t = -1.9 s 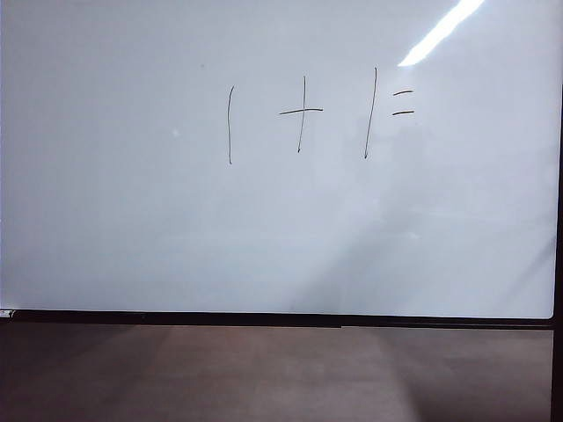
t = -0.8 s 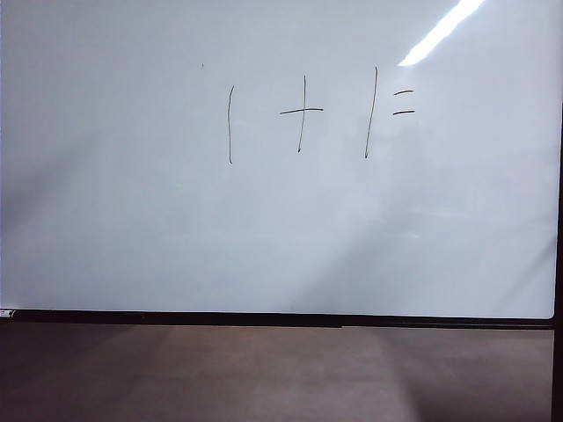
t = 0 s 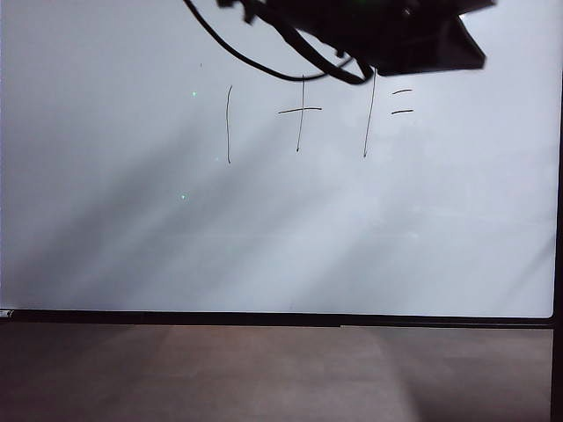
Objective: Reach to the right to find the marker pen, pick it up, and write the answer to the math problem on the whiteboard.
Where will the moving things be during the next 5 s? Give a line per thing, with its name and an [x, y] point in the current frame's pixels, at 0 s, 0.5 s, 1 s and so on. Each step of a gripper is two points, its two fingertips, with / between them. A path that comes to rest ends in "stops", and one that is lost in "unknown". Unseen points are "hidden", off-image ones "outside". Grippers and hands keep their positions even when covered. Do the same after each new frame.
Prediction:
robot's left gripper: [461, 43]/[461, 43] [470, 66]/[470, 66] [470, 67]/[470, 67] stops

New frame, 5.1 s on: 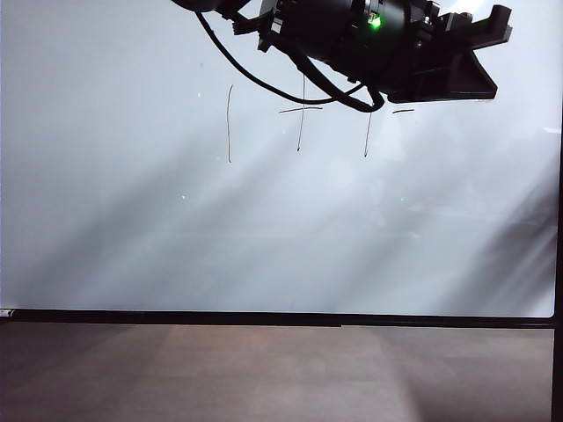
marker pen: hidden hidden hidden hidden hidden hidden hidden [514, 5] [509, 18] [507, 12] [505, 11]
robot's left gripper: [469, 71]/[469, 71] [469, 71]/[469, 71] [469, 71]/[469, 71] [469, 71]/[469, 71] [470, 71]/[470, 71] [470, 71]/[470, 71] outside outside outside outside outside
robot's right gripper: outside outside outside outside outside outside outside outside [517, 15]/[524, 19] [515, 5]/[522, 9] [513, 4]/[520, 8]

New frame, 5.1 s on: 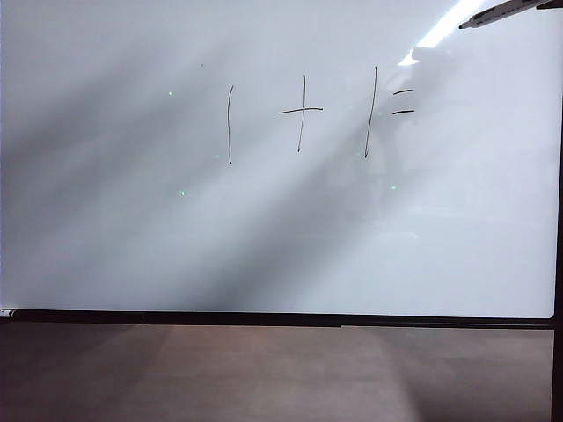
marker pen: [505, 11] [503, 18] [497, 43] [475, 45] [461, 57] [463, 64] [485, 62] [503, 62] [509, 69] [510, 83] [505, 105]
robot's right gripper: [513, 5]/[520, 9] [515, 8]/[521, 12] [502, 39]/[508, 42] [477, 40]/[483, 43] [462, 54]/[468, 57] [464, 61]/[470, 63] [490, 58]/[496, 61] [511, 59]/[517, 61] [510, 62]/[516, 64] [517, 84]/[523, 86] [499, 114]/[505, 116]

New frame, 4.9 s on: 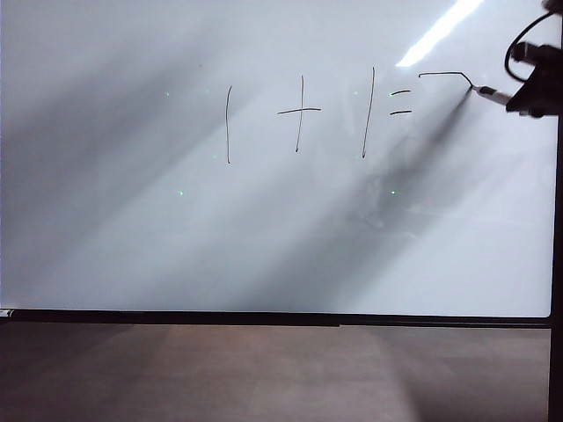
marker pen: [506, 100] [496, 118] [485, 108] [461, 105] [452, 108] [463, 110] [502, 113] [463, 97] [452, 105] [452, 111] [454, 126]
robot's right gripper: [501, 111]/[508, 113] [500, 138]/[507, 140] [496, 115]/[502, 117] [463, 113]/[469, 116] [456, 121]/[462, 124] [458, 119]/[464, 122] [507, 124]/[513, 126] [461, 106]/[466, 109] [452, 114]/[458, 116] [450, 120]/[456, 122] [451, 139]/[457, 141]

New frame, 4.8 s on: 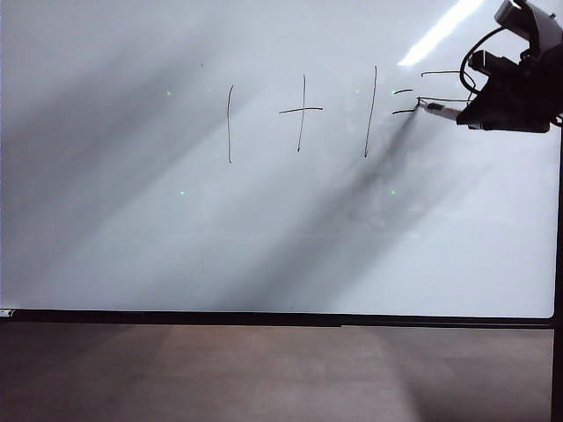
marker pen: [451, 114] [456, 140] [457, 145] [454, 134] [453, 132] [451, 141] [456, 144] [470, 147] [510, 150] [527, 107] [545, 42]
robot's right gripper: [450, 123]/[456, 125] [454, 149]/[460, 151] [456, 153]/[461, 156] [452, 141]/[457, 144] [451, 139]/[457, 141] [450, 149]/[456, 151] [450, 150]/[456, 153] [470, 155]/[475, 157] [513, 158]/[520, 161] [521, 127]/[528, 130] outside

